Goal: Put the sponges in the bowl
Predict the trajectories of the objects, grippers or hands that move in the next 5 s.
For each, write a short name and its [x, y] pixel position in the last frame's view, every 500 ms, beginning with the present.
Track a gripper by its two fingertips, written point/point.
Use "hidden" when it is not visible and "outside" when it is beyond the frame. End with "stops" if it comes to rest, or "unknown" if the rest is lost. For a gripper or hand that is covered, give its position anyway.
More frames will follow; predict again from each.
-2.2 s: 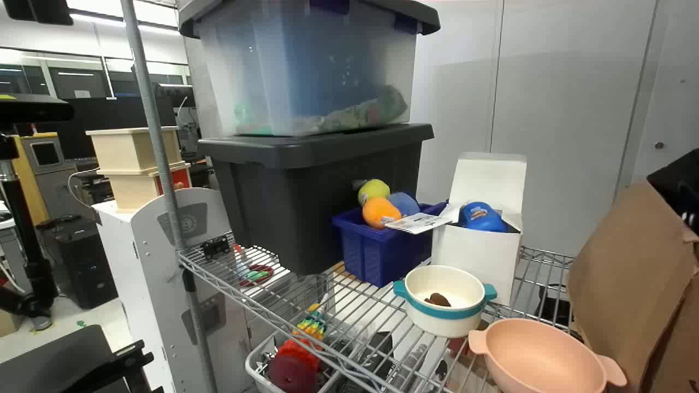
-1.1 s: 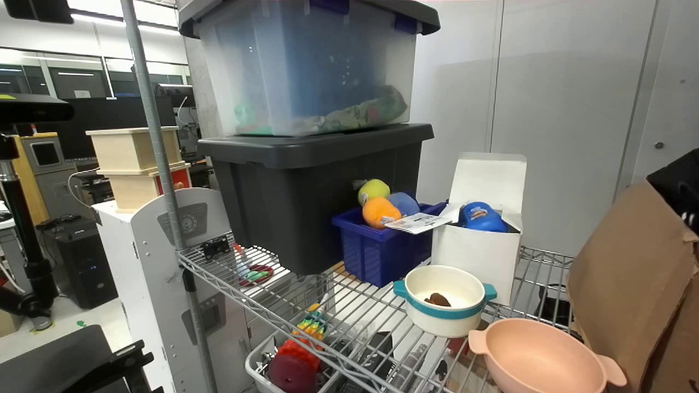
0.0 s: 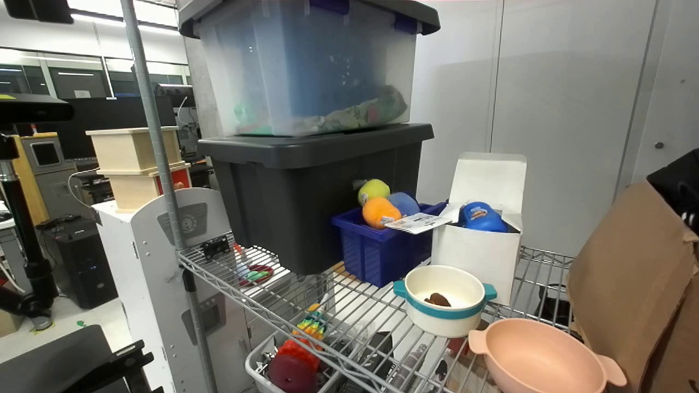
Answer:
gripper: [54, 20]/[27, 18] [54, 20]/[27, 18] [54, 20]/[27, 18] [102, 51]/[75, 49] [176, 89]/[143, 89] [247, 122]/[204, 122] [325, 154]/[271, 156] [355, 179]/[298, 177] [384, 195]/[325, 192] [432, 242]/[368, 233] [442, 247]/[379, 238]

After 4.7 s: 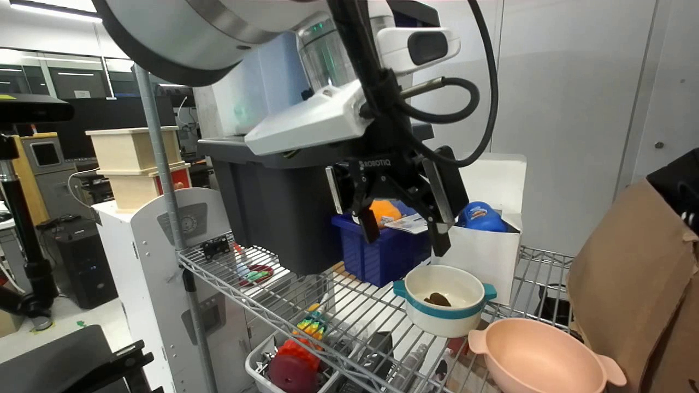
gripper: [441, 250]/[376, 240] [441, 248]/[378, 238] [423, 259]/[364, 244] [427, 260]/[367, 245] [427, 260]/[367, 245] [425, 263]/[365, 247] [418, 251]/[363, 239] [412, 236]/[362, 229] [425, 232]/[377, 226] [439, 230]/[392, 223] [427, 235]/[385, 224]

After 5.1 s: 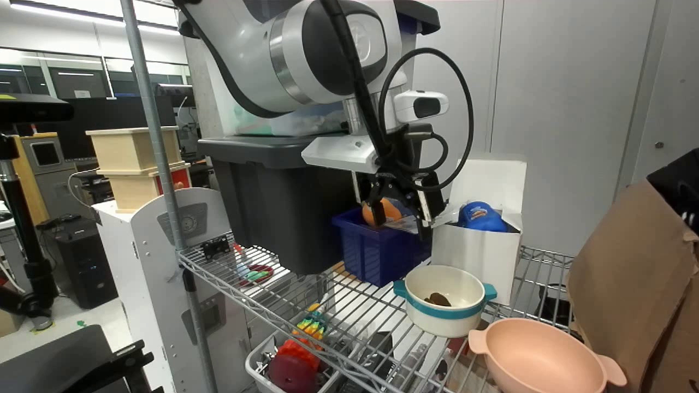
gripper: [424, 237]/[383, 224] [417, 241]/[379, 225] [418, 248]/[380, 230] [415, 235]/[378, 219] [417, 235]/[381, 219] [433, 233]/[395, 215] [428, 243]/[391, 224] [424, 243]/[389, 224] [416, 238]/[393, 225] [408, 228]/[406, 226] [403, 226]/[402, 225]

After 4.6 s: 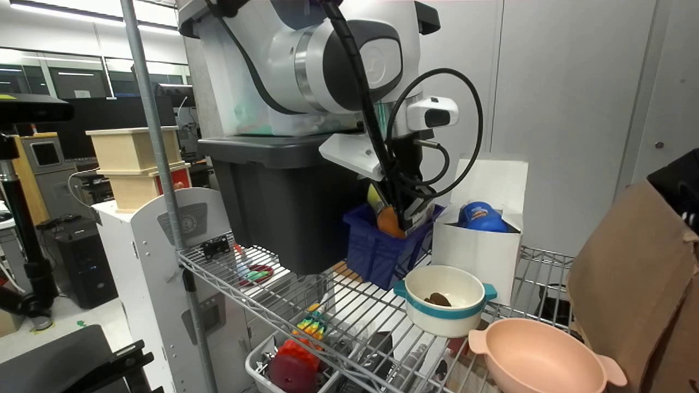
net bag of colorful sponge eggs with label: [398, 213] [396, 206] [397, 198] [406, 181] [415, 163] [424, 146] [431, 134] [433, 124] [437, 123] [443, 146] [449, 169]
gripper: [406, 227]/[406, 227] [403, 225]/[402, 225] [401, 205]/[401, 205] [403, 170]/[402, 169] [398, 142]/[398, 142] [403, 118]/[403, 118] [413, 103]/[412, 102] [407, 79]/[406, 78] [414, 71]/[413, 70] [421, 93]/[420, 93] [427, 117]/[426, 117]

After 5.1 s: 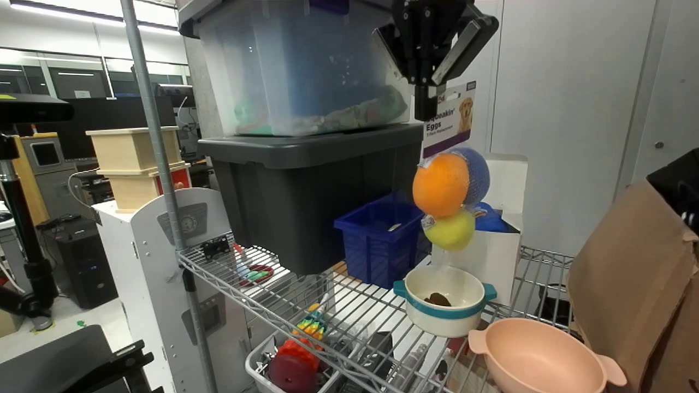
net bag of colorful sponge eggs with label: [450, 172] [450, 189] [449, 206] [450, 223] [454, 240] [449, 241] [484, 305] [491, 323] stops
gripper: [428, 119]/[427, 119] [430, 141]/[429, 141] [427, 169]/[426, 168] [429, 179]/[428, 179] [434, 198]/[433, 198] [426, 199]/[424, 198] [447, 205]/[418, 195] [467, 198]/[414, 183] [463, 200]/[409, 186] [409, 174]/[357, 165] [335, 113]/[281, 116]

